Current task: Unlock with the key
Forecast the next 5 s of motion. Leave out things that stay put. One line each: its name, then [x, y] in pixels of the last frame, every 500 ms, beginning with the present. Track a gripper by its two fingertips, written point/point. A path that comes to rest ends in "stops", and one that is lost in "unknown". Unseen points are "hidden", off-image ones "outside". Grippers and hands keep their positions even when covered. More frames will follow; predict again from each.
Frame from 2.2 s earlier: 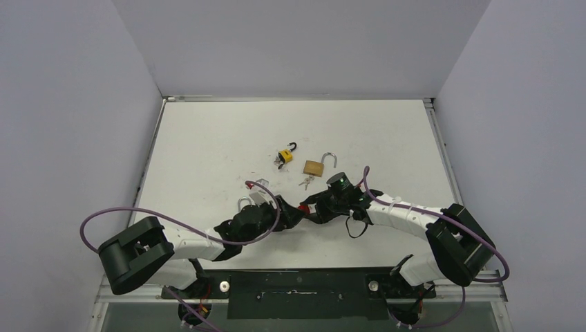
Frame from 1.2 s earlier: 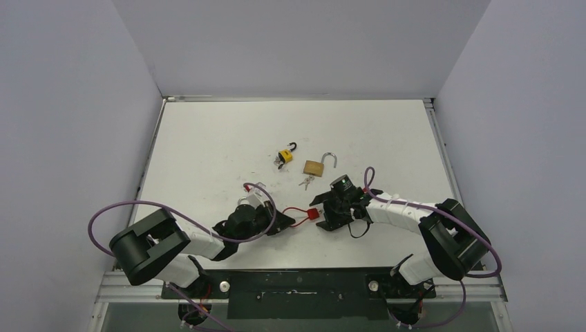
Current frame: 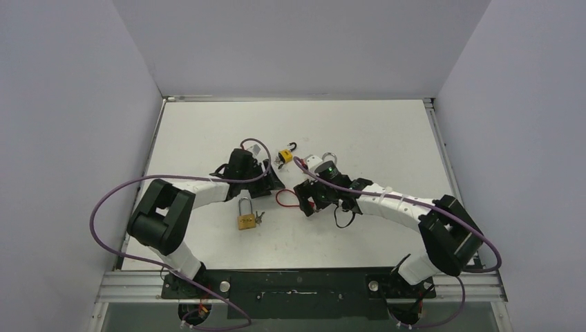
red cable padlock: [296, 201] [296, 201] [296, 201] [285, 195] [276, 191] [276, 192] [280, 192] [283, 191] [286, 191] [287, 188] [284, 178]
robot's left gripper: [271, 192]/[283, 187] [255, 189]/[271, 182] [249, 198]/[264, 189] [256, 211]/[270, 197] [276, 206]/[284, 196] [284, 206]/[286, 204] [288, 201]/[290, 199] [293, 199]/[294, 198] [294, 205]/[295, 204] [295, 203]/[297, 202] [296, 198]/[296, 197]
robot's right gripper: [302, 208]/[321, 194] [303, 212]/[315, 196] [305, 213]/[311, 203] [299, 213]/[307, 207] [281, 211]/[288, 206] [280, 212]/[288, 207] [281, 202]/[299, 193] [291, 186]/[304, 187] [285, 183]/[285, 183] [286, 177]/[287, 177] [289, 176]/[296, 183]

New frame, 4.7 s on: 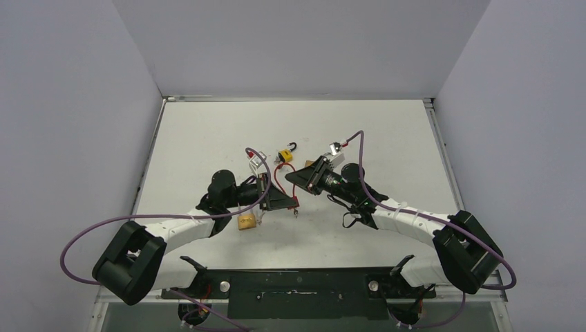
red cable padlock: [287, 187] [281, 170] [279, 166] [277, 162] [273, 156] [267, 150] [268, 152] [271, 154] [270, 155] stops
small keys of the red padlock: [296, 212] [297, 199] [295, 195] [293, 190] [290, 182] [286, 173] [288, 175] [291, 178] [290, 176] stops
robot's left gripper: [296, 203]/[297, 202] [293, 187]/[294, 186] [293, 182]/[293, 181] [292, 178]/[292, 177] [290, 173]/[290, 172] [285, 161]/[285, 159] [285, 164]/[285, 163] [288, 169]/[289, 169] [285, 167]/[287, 165] stops
robot's right gripper: [286, 176]/[287, 177] [298, 186]/[302, 189] [297, 190]/[298, 191] [294, 186]/[294, 186] [292, 178]/[292, 179] [287, 165]/[288, 165] [289, 167]/[289, 168] [301, 163]/[297, 173] [295, 169]/[310, 165] [285, 184]/[298, 174] [286, 177]/[290, 174]

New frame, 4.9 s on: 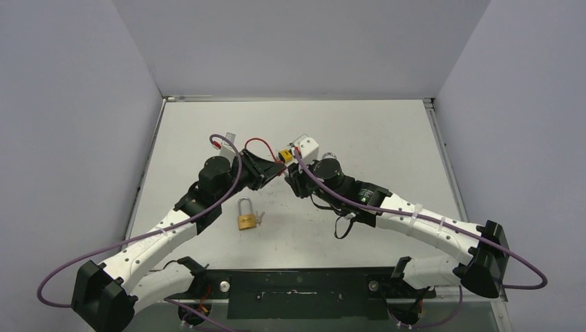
red cable padlock: [266, 156] [266, 155] [266, 160] [266, 160] [265, 160] [264, 159] [263, 153] [271, 166] [273, 179] [276, 177] [280, 173]
small keys of the red padlock: [286, 174] [285, 174] [284, 179] [283, 179] [282, 179] [284, 180] [282, 182] [286, 187] hidden [286, 202] [286, 200]
robot's left gripper: [282, 168]/[284, 165] [282, 171]/[284, 168] [281, 174]/[283, 171] [280, 174]/[282, 171] [280, 173]/[282, 170] [280, 170]/[281, 167] [279, 166]/[281, 166] [284, 176]/[286, 182] [287, 186]/[288, 192] [287, 186]/[289, 200] [286, 185]/[287, 192]
robot's right gripper: [286, 177]/[291, 173] [291, 166]/[295, 164] [282, 179]/[295, 169] [283, 185]/[291, 178] [283, 179]/[287, 176] [286, 175]/[287, 174] [296, 168]/[307, 164] [297, 166]/[307, 150] [277, 193]/[280, 172] [278, 169]/[279, 166] [283, 165]/[284, 163]

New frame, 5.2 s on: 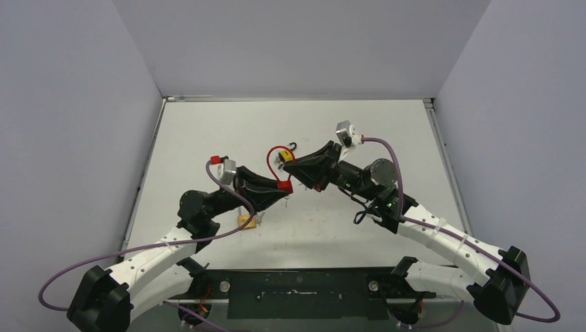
red cable padlock: [281, 171] [279, 160] [281, 163] [286, 165] [278, 164] [268, 161] [262, 158] [256, 156] stops
small keys of the red padlock: [287, 200] [281, 187] [280, 191] [280, 194] [277, 196] [273, 197] [270, 192] [266, 186] [264, 182] [264, 182] hidden
robot's left gripper: [287, 184]/[288, 189] [281, 175]/[284, 179] [280, 179]/[283, 183] [281, 181]/[284, 184] [282, 188]/[284, 191] [273, 188]/[276, 190] [261, 165]/[265, 164] [255, 170]/[266, 166] [234, 161]/[249, 157] [207, 173]/[225, 167] [203, 180]/[220, 173]
robot's right gripper: [283, 166]/[285, 162] [291, 161]/[300, 152] [272, 171]/[279, 165] [277, 167]/[279, 165] [280, 153]/[296, 144] [302, 142]/[323, 134] [299, 153]/[320, 149] [295, 164]/[316, 162] [284, 193]/[304, 190] [257, 216]/[269, 214] [260, 222]/[264, 221]

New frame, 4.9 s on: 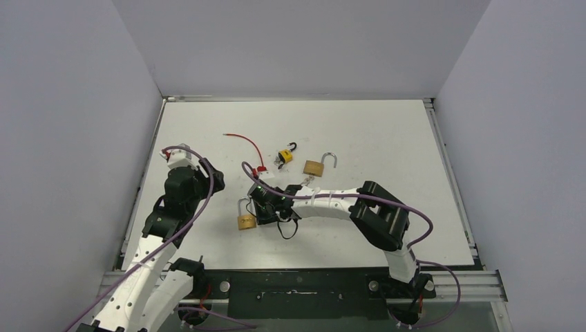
robot's left gripper: [203, 180]/[220, 173] [204, 181]/[221, 174] [220, 189]/[236, 179] [251, 198]/[255, 181] [258, 193]/[255, 181] [259, 198]/[254, 178] [257, 192]/[255, 186] [255, 189]/[254, 188] [250, 182]/[251, 181] [249, 170]/[249, 170] [250, 171]/[251, 171]
robot's right gripper: [258, 221]/[263, 220] [260, 220]/[262, 219] [268, 211]/[270, 210] [261, 190]/[262, 189] [256, 191]/[257, 190] [257, 190]/[258, 189] [253, 194]/[254, 193] [258, 197]/[259, 196] [256, 197]/[270, 189] [257, 191]/[263, 187] [252, 189]/[259, 184]

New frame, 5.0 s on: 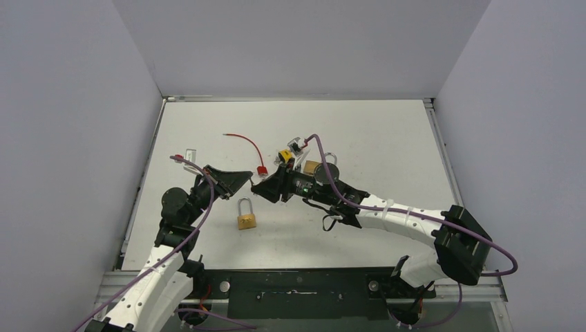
long-shackle brass padlock: [246, 216] [246, 216] [246, 216] [246, 216] [246, 216] [246, 216] [246, 216] [246, 216] [249, 214] [262, 207] hidden
silver keys on a ring: [252, 185] [254, 187] [256, 188] [260, 191] [275, 195] [278, 205] [280, 214] [281, 215] [283, 216] [292, 209] [293, 210]
robot's left gripper: [250, 171]/[251, 171] [252, 169]/[252, 169] [251, 168]/[251, 168] [239, 169]/[248, 162] [200, 199]/[225, 184] [225, 219]/[246, 209] [245, 211]/[251, 209] [247, 205]/[252, 204] [251, 202]/[253, 201] [264, 194]/[266, 194] [259, 205]/[262, 204]
robot's right gripper: [252, 188]/[259, 184] [250, 184]/[253, 181] [254, 183]/[255, 182] [262, 184]/[263, 184] [274, 190]/[275, 190] [278, 201]/[280, 201] [280, 209]/[282, 209] [282, 211]/[283, 210] [283, 213]/[285, 212] [292, 205]/[294, 205] [293, 207]/[295, 206]

